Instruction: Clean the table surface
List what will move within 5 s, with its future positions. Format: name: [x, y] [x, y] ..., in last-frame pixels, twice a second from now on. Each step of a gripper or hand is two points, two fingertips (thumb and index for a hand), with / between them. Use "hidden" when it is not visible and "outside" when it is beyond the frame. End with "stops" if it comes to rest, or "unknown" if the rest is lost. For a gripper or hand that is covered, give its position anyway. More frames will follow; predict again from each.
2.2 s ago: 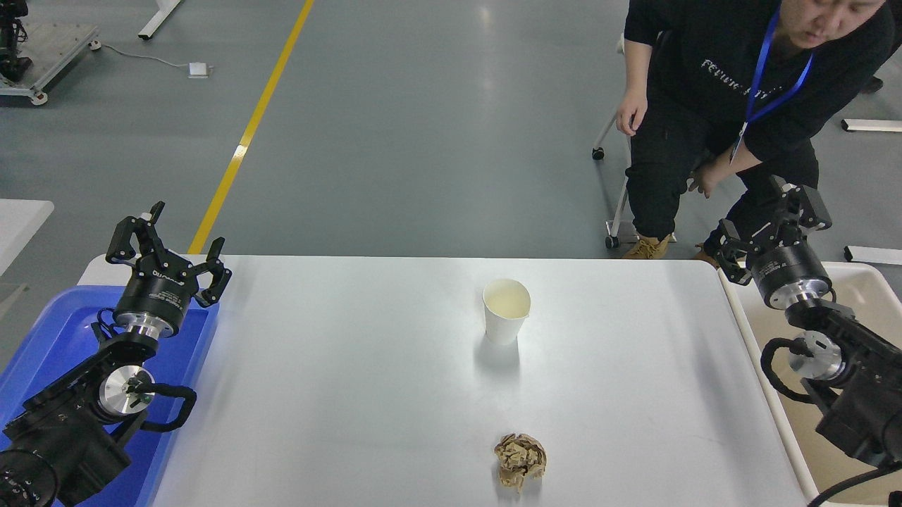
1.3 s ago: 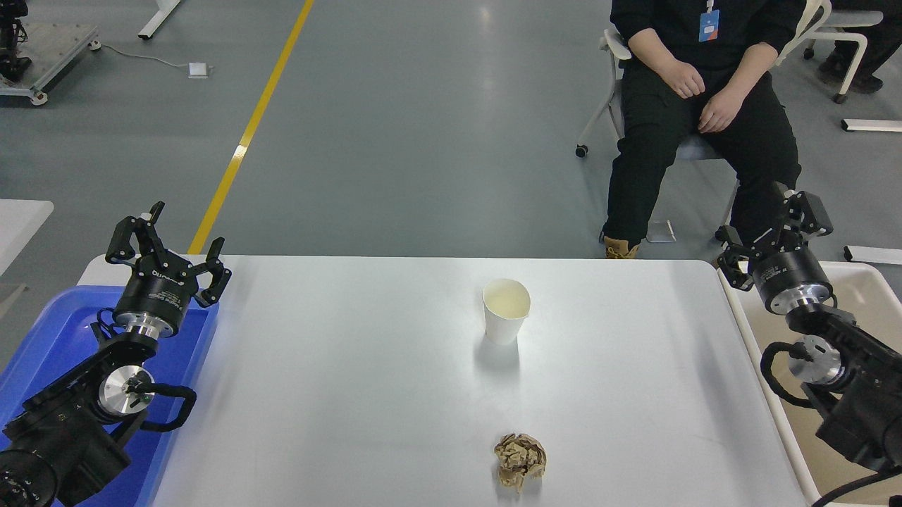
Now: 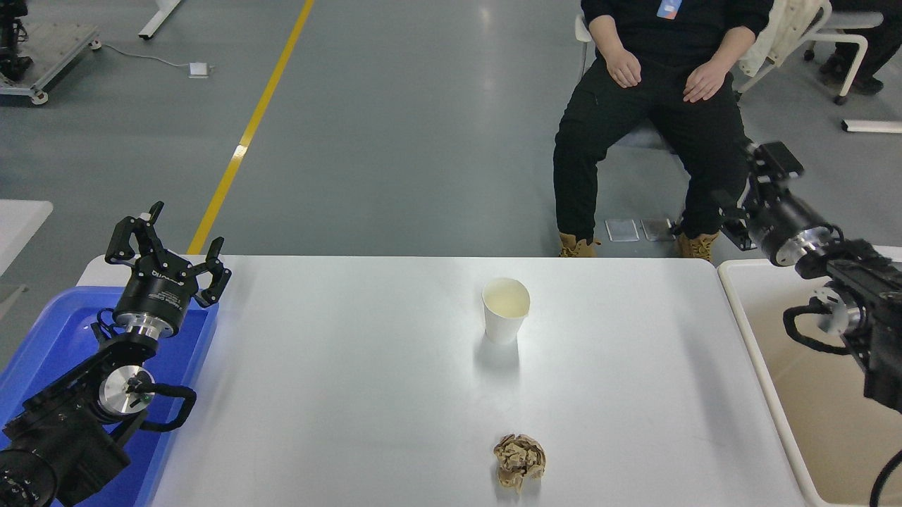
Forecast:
white paper cup: [506, 310] [506, 310] [506, 310] [506, 310] [506, 310] [507, 312] [512, 314] [514, 291] [537, 226] [664, 149] [809, 92]
human hand on the left: [641, 73]/[634, 86] [659, 75]/[654, 87] [667, 82]/[661, 94] [663, 94]/[657, 108] [658, 103]/[654, 120] stops
human hand on the right: [686, 86]/[685, 100] [709, 86]/[707, 100] [720, 96]/[719, 110] [725, 105]/[724, 120] stops
robot's right gripper: [735, 137]/[716, 185] [596, 145]/[624, 171] [488, 245]/[525, 234] [476, 280]/[516, 261] [502, 299]/[537, 283] [514, 309]/[538, 298] [530, 318]/[530, 318] [525, 307]/[525, 307] [543, 235]/[543, 235] [653, 128]/[653, 128] [875, 114]/[875, 114]

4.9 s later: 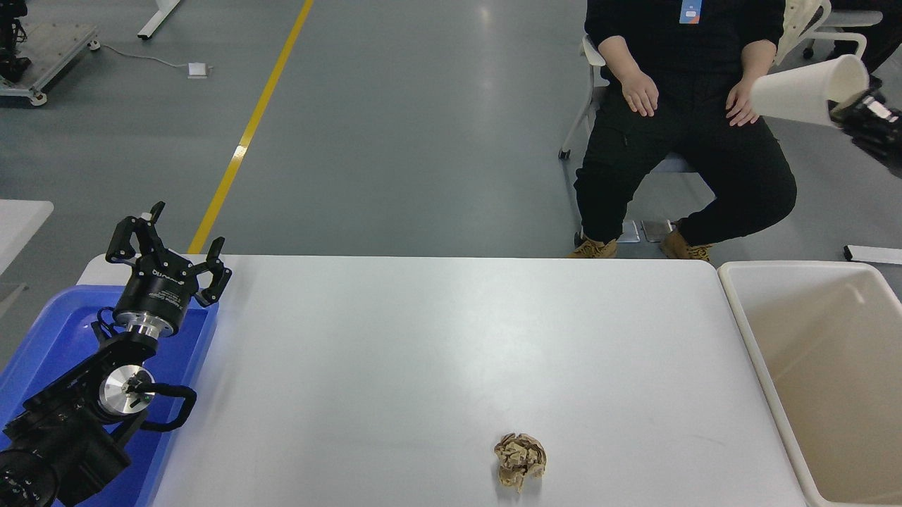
white paper cup: [809, 92] hidden hidden [878, 356] [870, 368] hidden hidden hidden hidden hidden hidden
human hand on the left: [657, 100]/[653, 115] [657, 100]/[653, 115] [658, 101]/[654, 117] [658, 101]/[654, 116] [658, 101]/[654, 117] [657, 100]/[653, 116] [662, 92]/[658, 107] [636, 81]/[628, 93] [625, 48]/[618, 59] [616, 60]/[610, 70] [628, 66]/[620, 77]
human hand on the right: [727, 107]/[729, 124] [727, 106]/[729, 123] [729, 108]/[730, 125] [727, 107]/[729, 124] [727, 107]/[729, 124] [727, 106]/[729, 123] [724, 106]/[724, 120] [733, 95]/[738, 106] outside outside [760, 87]/[761, 100]
robot's right gripper: [824, 103]/[824, 103] outside outside [894, 376]/[894, 376] [881, 362]/outside [885, 329]/outside outside outside outside/[825, 17] [797, 99]/[741, 148] [762, 173]/[712, 212]

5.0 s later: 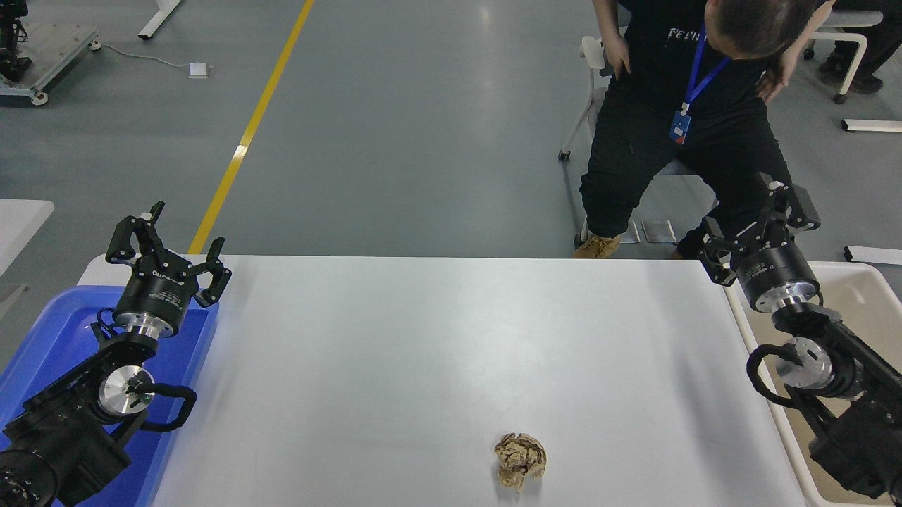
crumpled brown paper ball: [520, 459] [520, 459] [520, 459] [520, 459] [520, 459] [520, 459] [520, 459] [520, 459] [520, 459] [520, 456] [521, 438]
human hand on the left: [629, 66]/[620, 77] [606, 75]/[596, 84] [607, 72]/[599, 82] [643, 81]/[636, 93] [651, 87]/[645, 100] [652, 86]/[646, 99] [651, 87]/[644, 100] [651, 87]/[644, 100] [651, 87]/[644, 100] [649, 83]/[643, 96] [642, 69]/[637, 81]
human hand on the right: [760, 87]/[761, 100] [761, 79]/[765, 90] [750, 75]/[756, 87] [744, 87]/[750, 99] [743, 89]/[750, 101] [742, 87]/[750, 100] [741, 86]/[750, 99] [741, 86]/[750, 99] [741, 86]/[750, 99] [740, 85]/[748, 98] [737, 83]/[741, 97]
robot's right gripper: [762, 173]/[712, 213] [774, 161]/[726, 203] [708, 104]/[694, 157] [519, 188]/[555, 208] [488, 340]/[527, 315] [496, 422]/[528, 383] [500, 475]/[530, 433] [506, 472]/[537, 432] [509, 478]/[540, 441] [509, 478]/[530, 452] [525, 447]/[525, 447]

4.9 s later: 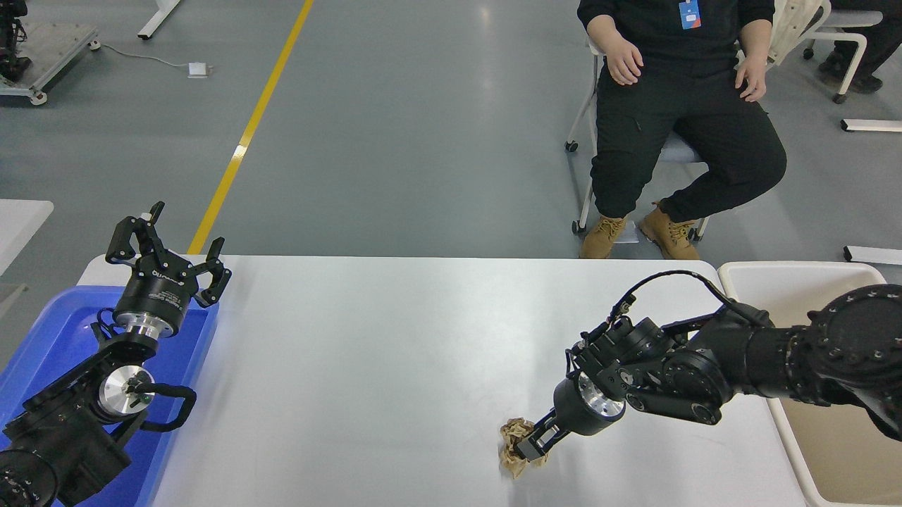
crumpled brown paper ball: [521, 445] [521, 412] [484, 303] [530, 117] [708, 17] hidden hidden [898, 352] [861, 343] hidden hidden
human hand on the left: [643, 66]/[637, 79] [640, 79]/[634, 90] [642, 56]/[635, 65] [640, 0]/[632, 5] [647, 0]/[640, 1] outside outside outside outside outside outside
robot's right gripper: [524, 450]/[524, 450] [523, 413]/[523, 413] [473, 319]/[473, 319] [508, 123]/[508, 123] [759, 21]/[759, 21] outside outside outside [835, 328]/[868, 374] [830, 326]/[861, 373] [832, 290]/[856, 338]

